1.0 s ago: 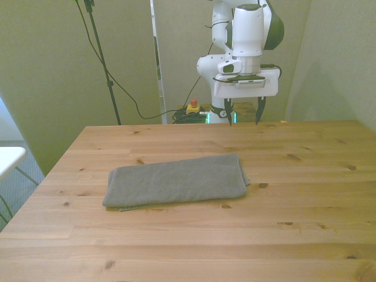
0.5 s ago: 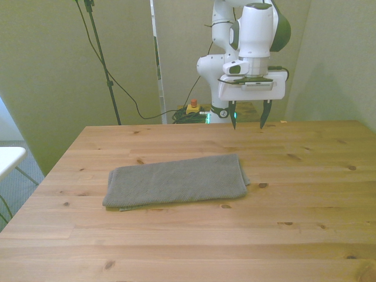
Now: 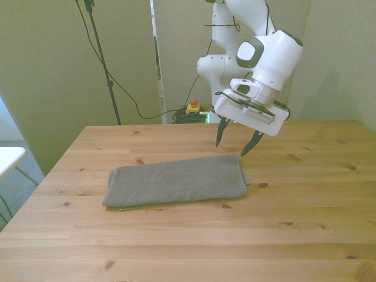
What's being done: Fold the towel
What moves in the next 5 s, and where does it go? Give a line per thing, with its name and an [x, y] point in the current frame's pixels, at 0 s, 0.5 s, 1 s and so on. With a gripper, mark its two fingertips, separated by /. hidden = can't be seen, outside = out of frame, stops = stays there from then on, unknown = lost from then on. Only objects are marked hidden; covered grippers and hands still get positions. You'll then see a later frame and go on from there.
gray towel: [177, 182] [177, 182] [177, 182] [177, 182] [176, 182] [174, 182] [172, 183] [169, 183] [167, 183] stops
gripper: [218, 144]/[241, 153] [225, 148]/[246, 161] [233, 157]/[252, 170] [230, 159]/[249, 172] [224, 160]/[243, 172] [209, 160]/[228, 173] [207, 162]/[227, 175] [210, 166]/[224, 174] [215, 170]/[219, 172] [217, 171]/[218, 171] [217, 163]/[217, 163]

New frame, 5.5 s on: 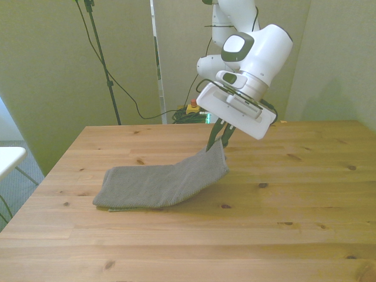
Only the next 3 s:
gray towel: [163, 182] [156, 181] [147, 176] [141, 177] [134, 178] [128, 179] [128, 183]
gripper: [209, 152]/[209, 152] [192, 144]/[192, 144] [158, 139]/[158, 139] [141, 148]/[141, 148] [124, 147]/[124, 147] [120, 147]/[124, 148] [116, 144]/[127, 148]

